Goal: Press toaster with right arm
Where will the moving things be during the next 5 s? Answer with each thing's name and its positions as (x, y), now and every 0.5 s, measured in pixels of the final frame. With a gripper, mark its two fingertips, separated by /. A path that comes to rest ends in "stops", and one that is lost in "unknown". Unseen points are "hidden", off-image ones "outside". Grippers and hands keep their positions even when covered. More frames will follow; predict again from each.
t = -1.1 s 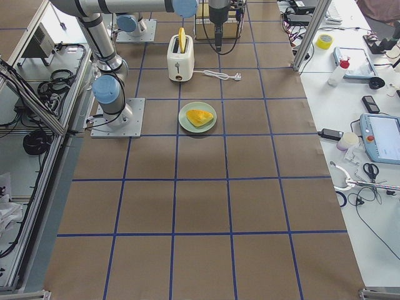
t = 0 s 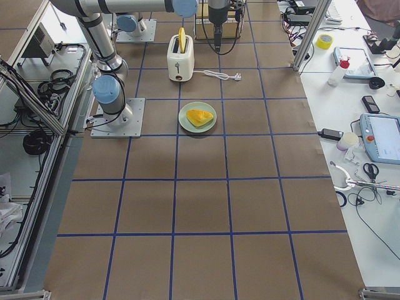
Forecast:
robot gripper: (216, 51)/(218, 51) (199, 48)/(201, 48) (185, 47)/(187, 47) (178, 50)/(180, 50) (174, 55)/(176, 55) (175, 59)/(177, 59) (175, 62)/(177, 62) (176, 65)/(178, 66) (176, 67)/(178, 67) (176, 68)/(178, 69) (176, 71)/(178, 71)

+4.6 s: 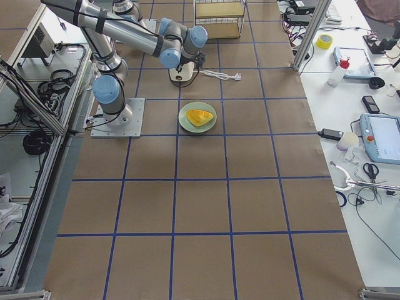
robot gripper: (176, 69)/(178, 69) (176, 71)/(178, 71) (177, 72)/(179, 72) (179, 73)/(181, 73) (186, 67)/(188, 67) (193, 58)/(196, 58) (203, 54)/(206, 54) (209, 53)/(211, 53) (212, 51)/(214, 51) (214, 49)/(216, 49) (215, 49)/(217, 49)

